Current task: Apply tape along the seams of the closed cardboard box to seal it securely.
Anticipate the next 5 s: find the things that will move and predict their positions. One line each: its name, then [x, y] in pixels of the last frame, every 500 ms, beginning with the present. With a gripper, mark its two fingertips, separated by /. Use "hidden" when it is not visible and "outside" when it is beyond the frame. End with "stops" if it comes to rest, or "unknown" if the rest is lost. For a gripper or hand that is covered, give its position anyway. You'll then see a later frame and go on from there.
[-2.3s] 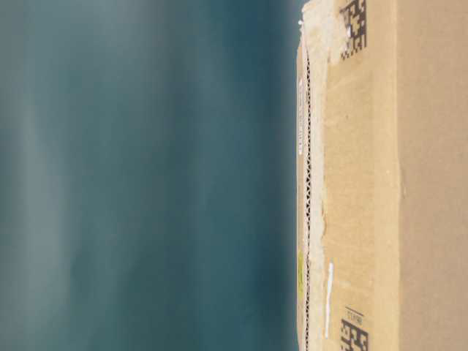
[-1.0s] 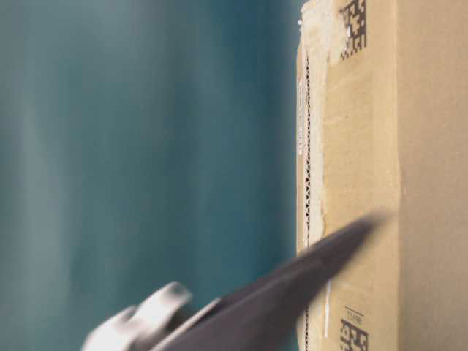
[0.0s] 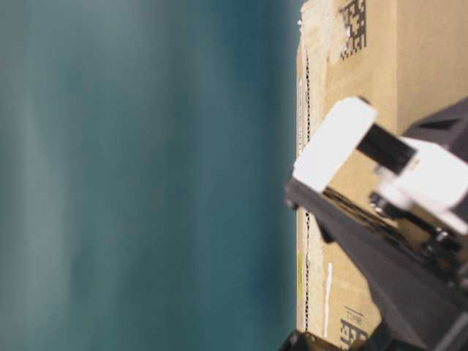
strip of brown tape: hidden hidden hidden hidden hidden [269, 155] [294, 181] [303, 188] stops
left gripper: [467, 84]/[467, 91] [414, 54]/[419, 59] [360, 24]/[370, 26] [308, 15]/[320, 16] [258, 88]/[269, 88] [209, 160]/[218, 161] [240, 208]/[249, 211] [265, 228]/[273, 230] [270, 231]/[278, 233] stops
right gripper: outside outside outside outside outside outside outside [143, 1]/[151, 1] [162, 89]/[173, 87] [207, 179]/[220, 177] [277, 204]/[289, 202]

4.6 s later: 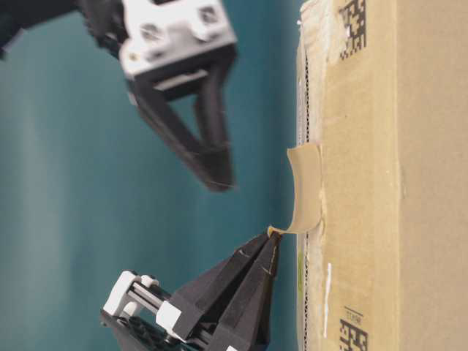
strip of brown tape: [304, 190] [306, 192] [301, 200] [305, 204] [309, 208] [322, 206] [322, 205] [318, 205] [319, 205] [325, 206] [333, 206]
left gripper: [270, 231]/[278, 233] [270, 232]/[278, 233] [268, 234]/[278, 233] [269, 232]/[292, 244] [269, 230]/[306, 254] [280, 243]/[314, 269] [260, 242]/[295, 264] [259, 229]/[288, 245] [285, 215]/[302, 225] [309, 207]/[319, 212] [321, 229]/[330, 233]
right gripper: [216, 189]/[230, 187] [291, 208]/[302, 205] [305, 206]/[317, 203] [306, 206]/[317, 202] [307, 205]/[318, 201] [317, 200]/[327, 196] [312, 173]/[323, 169] [303, 170]/[314, 167] [296, 194]/[306, 191] [302, 207]/[312, 203] [319, 182]/[328, 179]

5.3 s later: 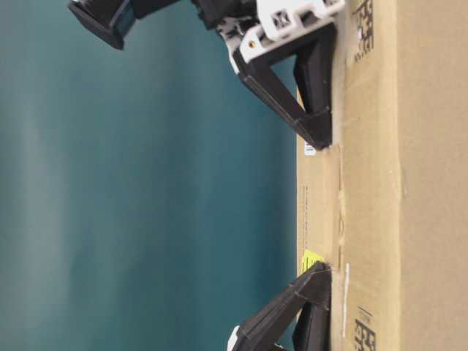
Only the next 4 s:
strip of brown tape: [331, 206] [317, 206] [327, 206] [336, 206] [332, 206] [321, 206] stops
left gripper: [319, 262]/[328, 266] [288, 192]/[298, 197] [316, 210]/[328, 214] [334, 233]/[346, 236] [321, 247]/[334, 251] [290, 263]/[303, 267] outside outside outside
right gripper: [319, 149]/[328, 146] [262, 184]/[272, 179] [300, 193]/[311, 189] [330, 182]/[341, 178] [314, 142]/[325, 138] [263, 127]/[276, 124] outside outside outside

